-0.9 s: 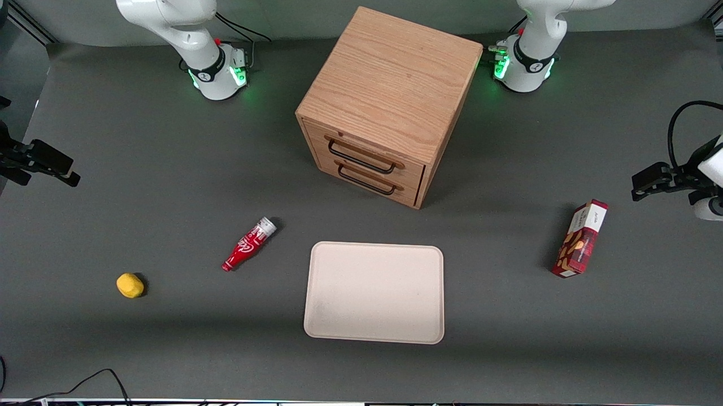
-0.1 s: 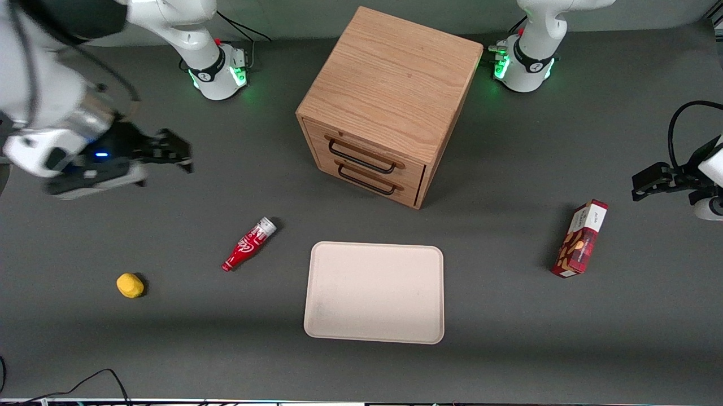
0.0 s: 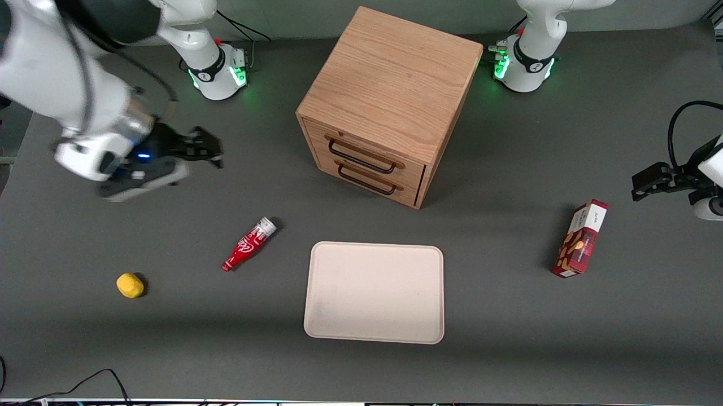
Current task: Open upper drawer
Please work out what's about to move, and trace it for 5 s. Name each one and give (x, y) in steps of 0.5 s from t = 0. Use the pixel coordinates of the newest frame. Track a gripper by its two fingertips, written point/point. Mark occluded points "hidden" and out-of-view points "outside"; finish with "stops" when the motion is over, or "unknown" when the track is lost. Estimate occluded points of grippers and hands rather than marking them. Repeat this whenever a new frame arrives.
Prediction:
wooden upper drawer with black handle: (387, 108) (387, 108) (387, 108) (387, 108) (387, 108) (387, 108) (387, 108) (386, 110) (381, 122) (367, 147) (352, 177)
gripper: (171, 181)/(213, 166) (281, 197)/(313, 175) (328, 187)/(355, 163) (340, 184)/(366, 160) (337, 182)/(362, 158) (334, 179)/(360, 155) (339, 183)/(364, 159) (339, 187)/(364, 163) (333, 204)/(358, 179) (312, 229)/(336, 203) (282, 257)/(306, 228)

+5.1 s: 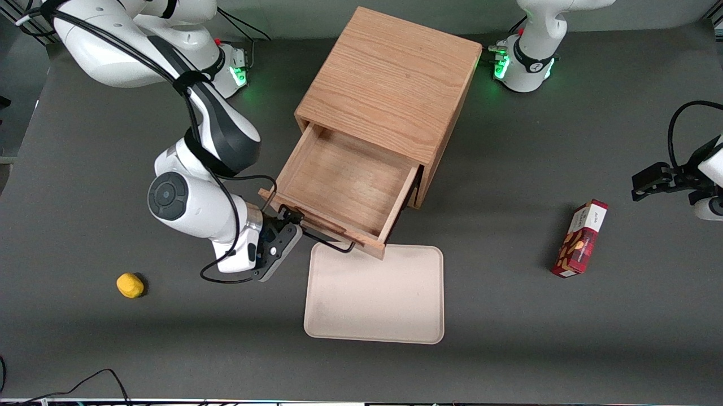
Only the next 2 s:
wooden upper drawer with black handle: (349, 182) (342, 193) stops
gripper: (280, 260)/(303, 230) (271, 274)/(294, 243) (269, 273)/(296, 244) (232, 232)/(268, 211) (45, 169)/(91, 166)

